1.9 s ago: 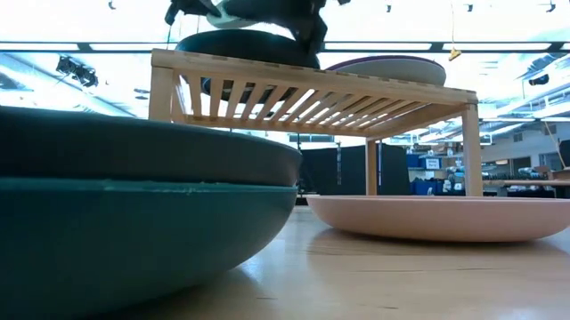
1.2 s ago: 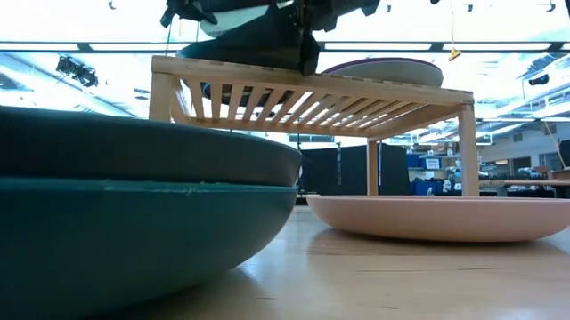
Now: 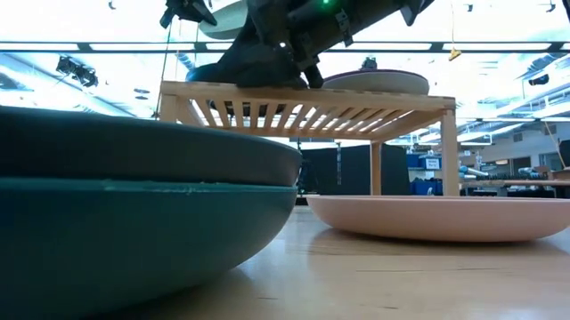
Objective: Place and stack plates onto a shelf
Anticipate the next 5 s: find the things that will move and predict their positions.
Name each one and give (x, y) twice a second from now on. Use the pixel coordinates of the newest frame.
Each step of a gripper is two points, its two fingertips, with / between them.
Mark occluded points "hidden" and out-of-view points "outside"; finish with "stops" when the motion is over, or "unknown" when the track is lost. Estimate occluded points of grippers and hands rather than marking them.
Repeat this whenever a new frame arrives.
light green plate: (242, 16) (242, 16) (242, 16) (248, 17) (253, 17) (257, 12) (260, 7) (262, 7) (264, 8) (267, 10) (278, 22)
robot's left gripper: (215, 22)/(215, 22) (215, 22)/(215, 22) (216, 22)/(216, 22) (220, 19)/(220, 19) (223, 15)/(223, 15) (227, 9)/(228, 9) (231, 5)/(231, 4) stops
robot's right gripper: (222, 72)/(240, 86) (219, 64)/(237, 79) outside outside outside (297, 2)/(313, 10) (297, 4)/(313, 12) (301, 5)/(311, 11) (307, 9)/(309, 9) (311, 12)/(311, 12) (319, 22)/(320, 23)

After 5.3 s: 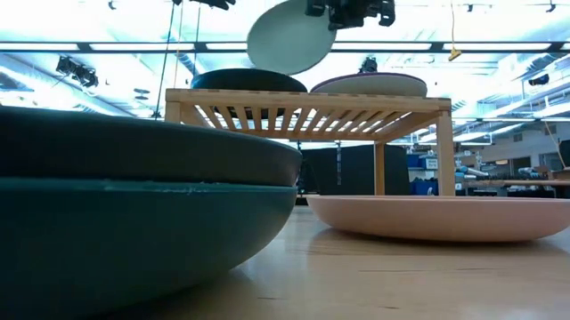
light green plate: (292, 36) (320, 17) (348, 12) (364, 56) (364, 74) (370, 82) stops
robot's left gripper: (228, 6)/(234, 1) (228, 7)/(233, 2) (228, 7)/(233, 2) (228, 8)/(233, 3) (224, 13)/(230, 8) (222, 16)/(228, 12) (222, 16)/(228, 11) (224, 15)/(229, 10) (203, 33)/(204, 25) (160, 39)/(155, 25) (151, 49)/(140, 31)
robot's right gripper: (331, 28)/(332, 28) outside (380, 5)/(381, 5) (398, 59)/(398, 59) (393, 78)/(393, 79) (405, 87)/(406, 88) (404, 87)/(407, 89) (402, 86)/(411, 91) (414, 73)/(423, 80) (434, 28)/(441, 40) (484, 31)/(490, 46)

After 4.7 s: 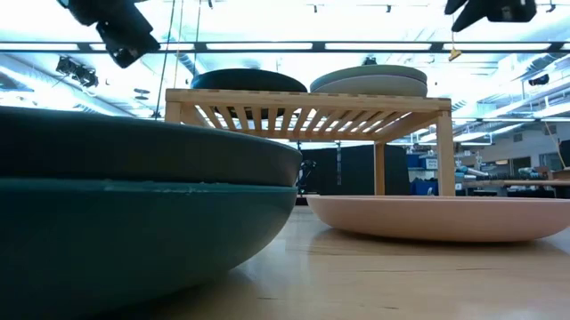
pink plate: (444, 217) (444, 217) (444, 217) (444, 217) (444, 217) (446, 217) (452, 193) hidden hidden (330, 1) (301, 4)
robot's left gripper: (157, 47)/(149, 31) (149, 44)/(137, 26) (149, 44)/(138, 26) (150, 44)/(138, 26) (150, 44)/(139, 26) (150, 44)/(139, 26) (150, 44)/(139, 26) (152, 40)/(141, 21) (173, 0)/outside outside outside
robot's right gripper: (450, 17)/(457, 32) (506, 65)/(511, 76) (519, 108)/(525, 109) (504, 158)/(512, 167) (491, 191)/(499, 201) (486, 217)/(493, 226) (488, 218)/(488, 218) (454, 131)/(455, 133) outside outside outside

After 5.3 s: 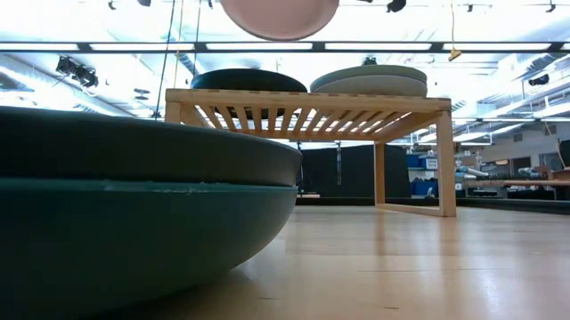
pink plate: (280, 5) (271, 6) (262, 7) (261, 7) (260, 7) (259, 7) (257, 8) (253, 8) (239, 6) (225, 3) (213, 3)
robot's right gripper: outside outside outside outside outside outside outside outside/(329, 4) outside outside outside

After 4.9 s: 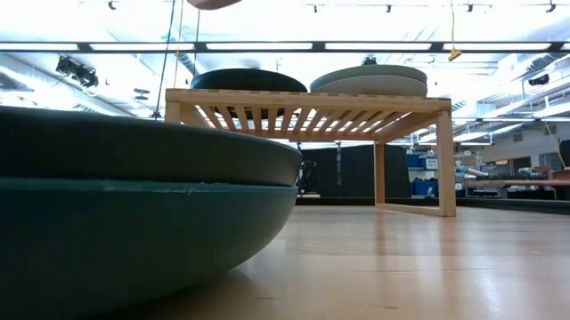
pink plate: (214, 2) (233, 38) (252, 76) (248, 81) stops
robot's left gripper: outside (232, 31)/(233, 31) (231, 72)/(231, 72) (227, 78)/(227, 78) (225, 80)/(229, 77) (229, 73)/(234, 69) (209, 7)/outside outside outside (92, 19)/outside outside

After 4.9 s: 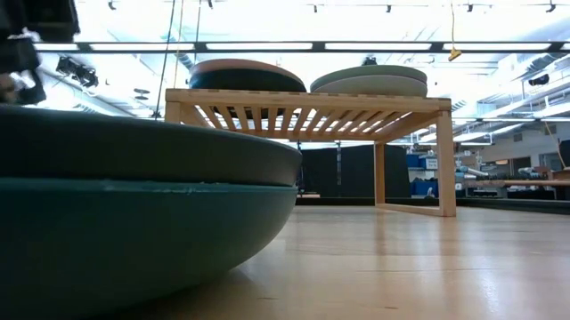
dark grey plate: (125, 173) (125, 172) (125, 172) (125, 172) (125, 172) (124, 132) (97, 125) (84, 113) (122, 114) (168, 141) (162, 149)
teal green plate: (123, 238) (123, 238) (123, 238) (123, 238) (123, 238) (123, 226) (100, 226) (90, 220) (127, 208) (171, 203) (166, 210)
robot's left gripper: (16, 68)/outside (63, 124)/(53, 98) (131, 148)/(119, 132) (134, 175)/(122, 164) (128, 163)/(114, 149) (114, 207)/(98, 199) (107, 210)/(98, 206) (112, 193)/(109, 191) (174, 173)/(174, 172) (194, 173)/(194, 172) (192, 176)/(193, 175)
robot's right gripper: outside outside outside outside outside outside outside outside outside outside (316, 0)/(333, 49)

